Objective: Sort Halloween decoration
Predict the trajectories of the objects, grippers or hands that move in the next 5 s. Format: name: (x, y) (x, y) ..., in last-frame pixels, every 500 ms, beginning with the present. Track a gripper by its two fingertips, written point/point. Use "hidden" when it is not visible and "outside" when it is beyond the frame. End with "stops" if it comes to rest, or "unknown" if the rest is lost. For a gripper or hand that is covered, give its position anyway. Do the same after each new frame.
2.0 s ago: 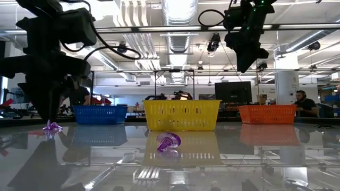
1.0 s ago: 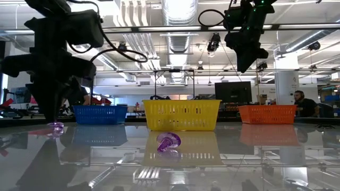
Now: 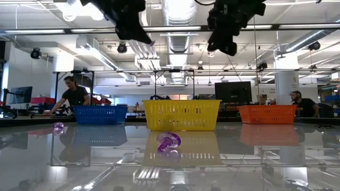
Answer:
small purple spider ring: (152, 43) (167, 44) (174, 43) (174, 46) (173, 47) (172, 47) (172, 47) (171, 48) (171, 48) (171, 49) (174, 52)
robot's left gripper: (149, 43)/(149, 43) (165, 43)/(165, 43) (173, 41)/(173, 41) (172, 44)/(172, 44) (172, 44)/(172, 44) (171, 45)/(171, 45) (171, 44)/(171, 44) (171, 45)/(171, 45) (170, 45)/(170, 45) (170, 45)/(170, 44) (169, 49)/(169, 47)
robot's right gripper: (210, 44)/(210, 49) (186, 31)/(186, 36) (181, 43)/(181, 47) (175, 40)/(176, 45) (172, 46)/(172, 50) (171, 43)/(171, 46) (172, 45)/(172, 49) (172, 48)/(172, 49) stops

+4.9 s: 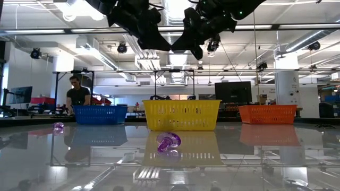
small purple spider ring: (171, 51) (186, 53) (226, 70) (254, 91) hidden hidden hidden hidden hidden hidden hidden
robot's left gripper: (169, 49)/(169, 46) (161, 51)/(161, 49) (156, 50)/(156, 48) (145, 58)/(144, 56) (134, 63)/(134, 60) (137, 66)/(137, 64) (153, 74)/(153, 72) (164, 77)/(166, 73) (166, 94)/(171, 91) (168, 91)/(171, 89) (149, 69)/(151, 66)
robot's right gripper: (172, 48)/(172, 48) (186, 53)/(186, 53) (228, 71)/(229, 71) (257, 91)/(257, 91) (266, 96)/(267, 96) (261, 92)/(262, 92) (253, 86)/(255, 86) (251, 86)/(253, 86) (251, 86)/(253, 86) (249, 86)/(251, 86) (209, 80)/(211, 82)

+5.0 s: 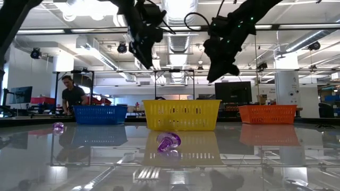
robot's left gripper: (149, 69)/(151, 66) (127, 56)/(129, 53) (111, 51)/(113, 47) (107, 42)/(108, 38) (104, 39)/(105, 35) (105, 39)/(105, 36) (105, 40)/(106, 36) (105, 40)/(106, 36) (103, 40)/(104, 36) stops
robot's right gripper: (209, 80)/(211, 82) (192, 91)/(194, 92) (179, 94)/(181, 95) (172, 101)/(176, 104) (178, 117)/(183, 118) (178, 120)/(183, 121) (179, 127)/(183, 128) (182, 125)/(182, 126) (171, 107)/(171, 107) (137, 90)/(137, 90) (122, 79)/(123, 79)

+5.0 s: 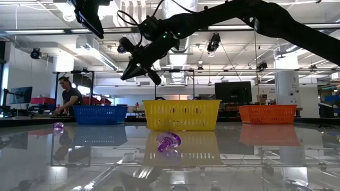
robot's left gripper: (102, 38)/(103, 34) (99, 39)/(99, 36) (97, 40)/(96, 36) (96, 40)/(95, 36) (95, 40)/(94, 36) stops
robot's right gripper: (122, 79)/(123, 79) (132, 84)/(132, 84) (187, 78)/(189, 79) (195, 46)/(200, 49) (251, 34)/(256, 36) (330, 34)/(332, 38) outside outside outside outside outside

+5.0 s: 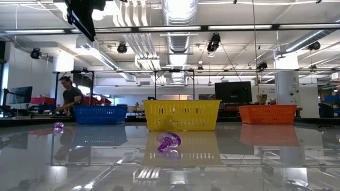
whitish plastic vampire teeth: hidden hidden (248, 64) (201, 83) (180, 99) (178, 103) (178, 100) (177, 98) stops
robot's left gripper: (93, 41)/(94, 37) (93, 41)/(94, 37) (95, 40)/(96, 36) (95, 41)/(96, 38) (94, 50)/(93, 46) (96, 48)/(95, 45) stops
robot's right gripper: outside outside (252, 59)/(252, 60) (186, 69)/(187, 69) (179, 97)/(179, 97) (179, 100)/(179, 100) (181, 98)/(181, 99) (178, 95)/(179, 95) stops

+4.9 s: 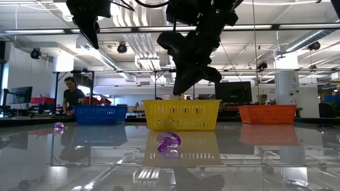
robot's left gripper: (97, 49)/(96, 45) (97, 48)/(96, 45) (98, 48)/(97, 45) (101, 47)/(101, 44) (100, 47)/(100, 42) (93, 44)/(91, 38) (89, 40)/(85, 33) stops
robot's right gripper: (177, 94)/(178, 95) (174, 92)/(179, 96) (173, 92)/(179, 95) (173, 92)/(179, 95) (170, 90)/(175, 94) (181, 76)/(185, 83) (185, 52)/(187, 64) (172, 39)/(171, 56) (174, 89)/(174, 101) (174, 124)/(177, 132) (183, 133)/(183, 134)

